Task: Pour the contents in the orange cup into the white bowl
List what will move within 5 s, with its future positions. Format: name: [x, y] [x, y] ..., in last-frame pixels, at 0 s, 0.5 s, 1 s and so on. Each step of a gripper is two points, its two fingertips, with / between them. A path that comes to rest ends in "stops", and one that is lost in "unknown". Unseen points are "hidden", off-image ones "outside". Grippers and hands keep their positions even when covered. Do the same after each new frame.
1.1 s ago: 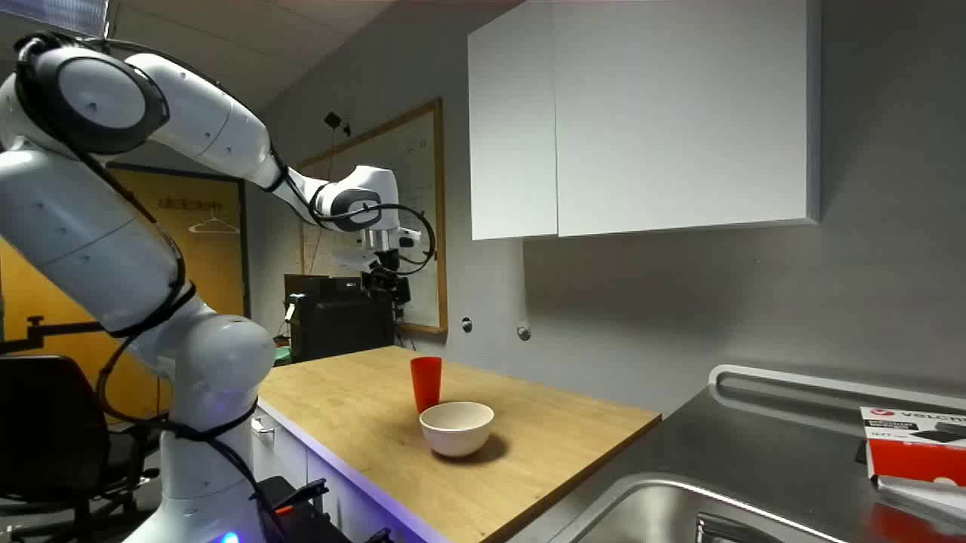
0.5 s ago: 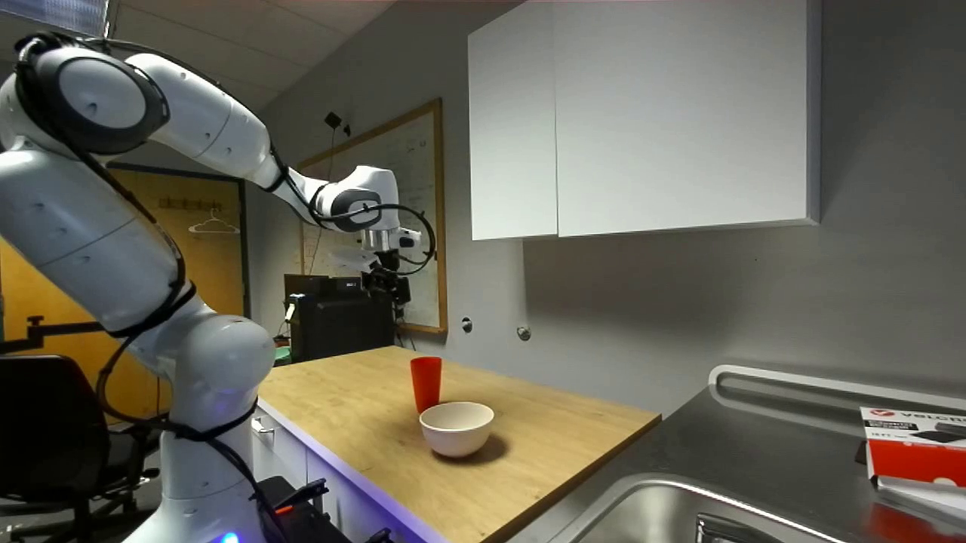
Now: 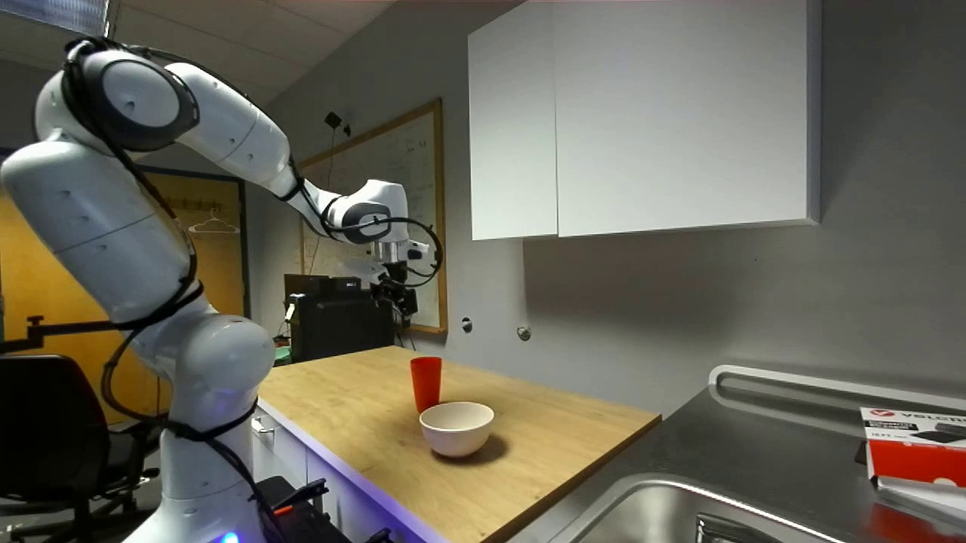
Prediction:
orange cup: [426, 385] [426, 385] [426, 385] [429, 384] [435, 381] [441, 379] [448, 379] [451, 380] [454, 375] [456, 361] hidden
gripper: [406, 326]/[384, 316] [416, 344]/[397, 334] [428, 362]/[412, 352] [431, 374]/[422, 367] [431, 370]/[431, 369] [440, 368]/[439, 367] [450, 366]/[449, 365] [449, 372]/[449, 371] [452, 368]/[451, 367] [454, 348]/[453, 347] [446, 343]/[445, 342]

